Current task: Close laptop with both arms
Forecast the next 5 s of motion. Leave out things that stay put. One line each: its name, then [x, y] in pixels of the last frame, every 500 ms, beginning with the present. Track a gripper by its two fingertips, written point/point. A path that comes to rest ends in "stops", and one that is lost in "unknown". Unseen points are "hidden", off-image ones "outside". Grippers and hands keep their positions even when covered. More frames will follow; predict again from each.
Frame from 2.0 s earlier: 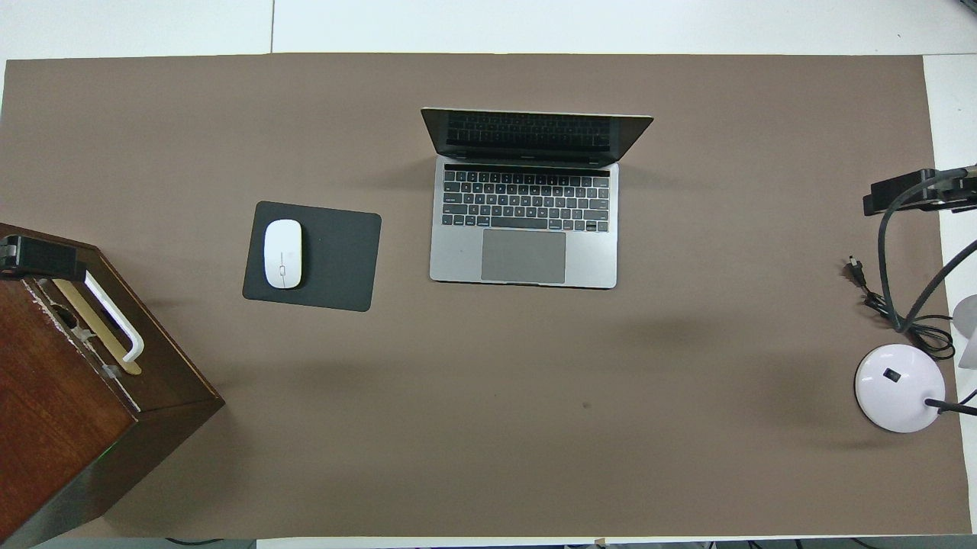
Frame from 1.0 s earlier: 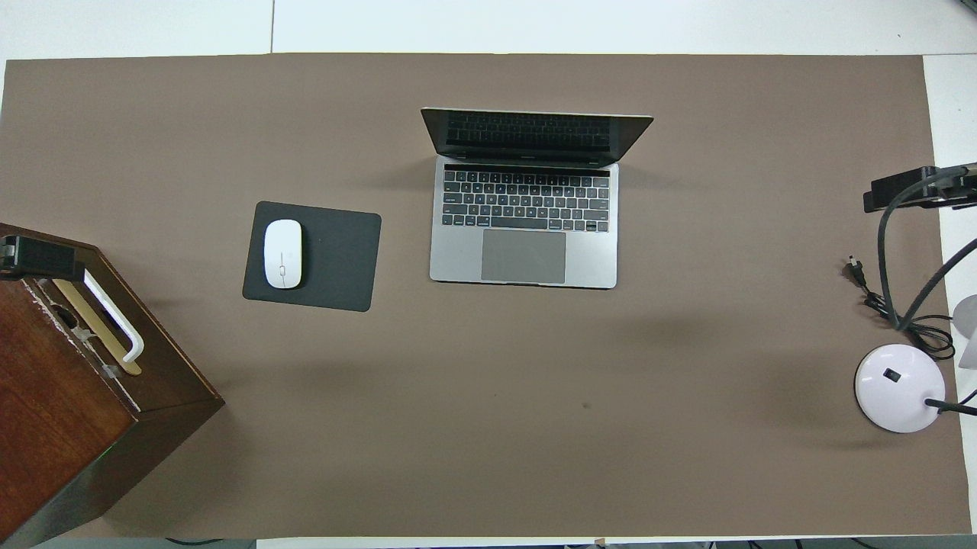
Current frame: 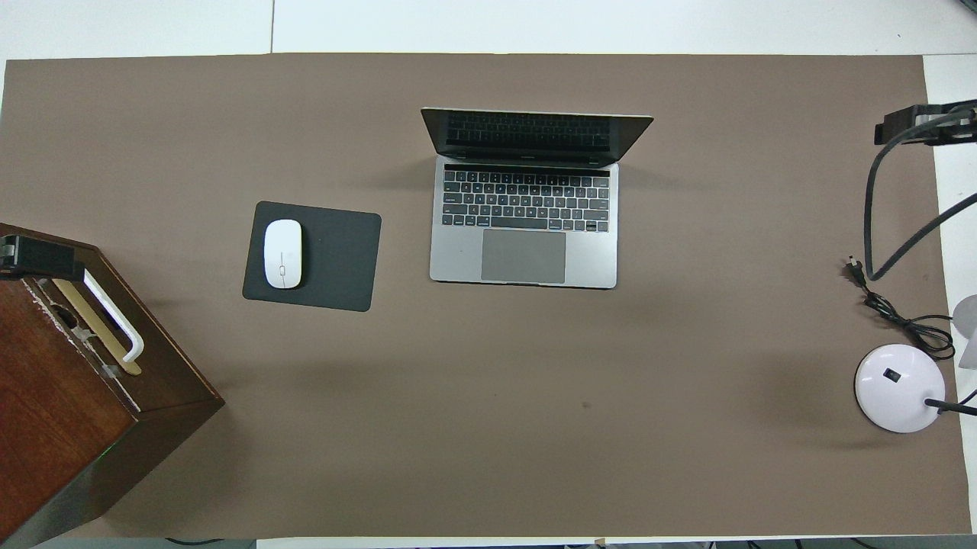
robot's left gripper: [72, 269]/outside [73, 269]/outside [70, 267]/outside [70, 266]/outside [60, 252]/[21, 254] [61, 225]/[60, 225] [191, 203]/[191, 203] [305, 208]/[304, 208] [381, 232]/[380, 232] [410, 237]/[409, 236] [426, 246]/[426, 246]
robot's right gripper: [932, 132]/[880, 133] [842, 14]/[841, 14] outside outside outside outside outside outside [582, 13]/[582, 13] [548, 28]/[547, 27] [553, 33]/[553, 33]

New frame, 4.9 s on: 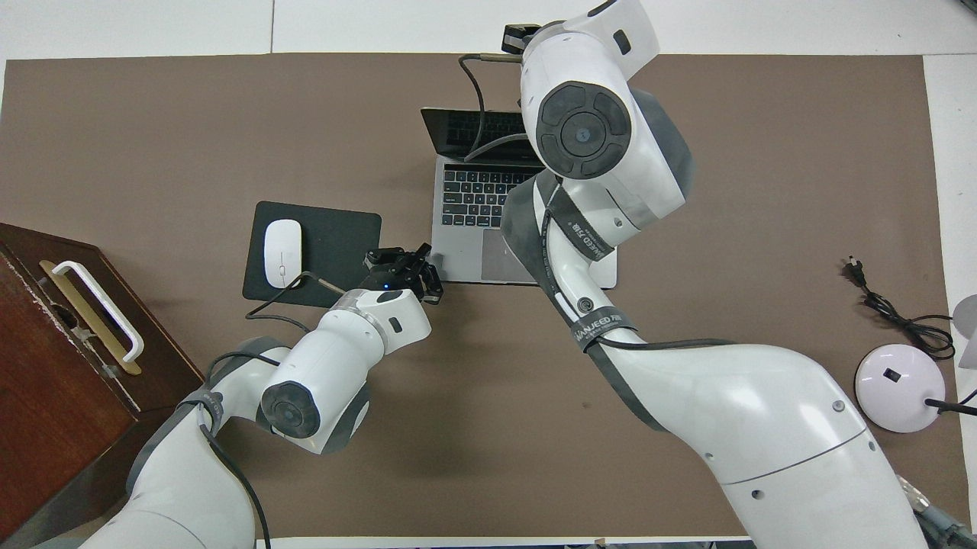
silver laptop: [530, 198] [530, 198] [530, 198] [530, 199] [529, 205] [527, 216] stops
robot's right gripper: [553, 31]/[552, 31] [550, 36]/[549, 36] [547, 49]/[547, 49] [535, 85]/[535, 85] [530, 110]/[529, 110] [533, 138]/[533, 138] [539, 159]/[538, 159] [549, 162]/[548, 162] [538, 183]/[537, 183] [538, 209]/[537, 209] [536, 216]/[535, 216]

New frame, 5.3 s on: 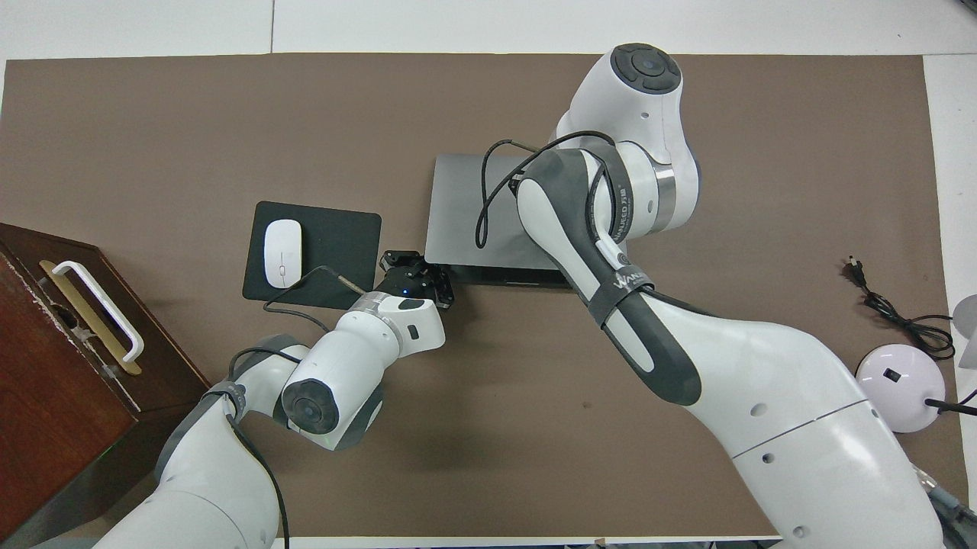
robot's left gripper: [438, 251]/[438, 251] [438, 251]/[438, 251] [438, 251]/[438, 251] [438, 251]/[438, 251] [438, 251]/[438, 251] [438, 251]/[437, 251] [432, 260]/[432, 259] [413, 269]/[413, 269] [352, 267]/[352, 267] [231, 240]/[231, 240] [140, 239]/[139, 238]
robot's right gripper: [535, 219]/[535, 219] [533, 220]/[532, 219] [532, 218]/[532, 218] [576, 193]/[575, 193] [765, 132]/[764, 132] [932, 107]/[865, 126] [954, 198]/[870, 205] [955, 206]/[871, 206] [942, 208]/[858, 205] stops

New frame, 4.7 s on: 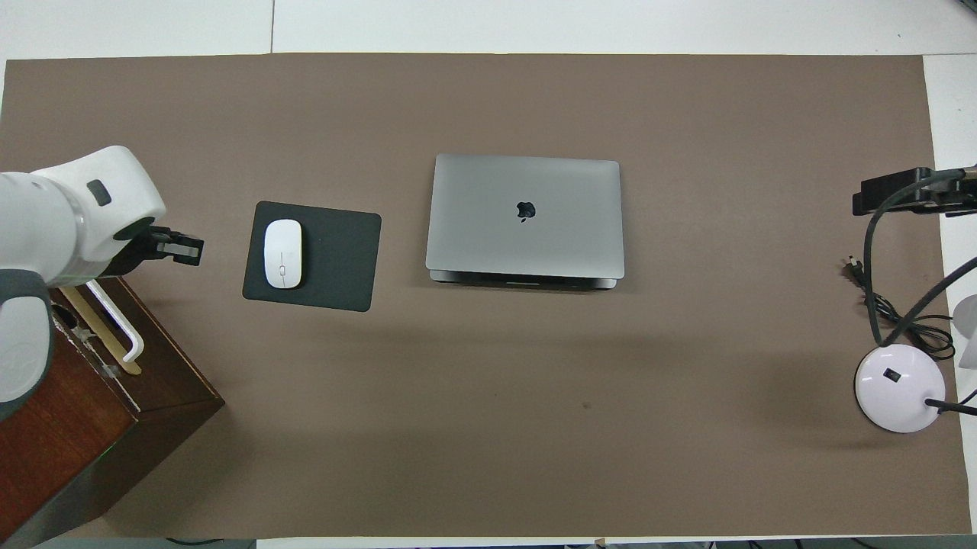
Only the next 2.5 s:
robot's left gripper: [185, 239]/[185, 239] [124, 241]/[96, 238] [84, 205]/outside [71, 208]/outside [80, 207]/outside [82, 228]/outside

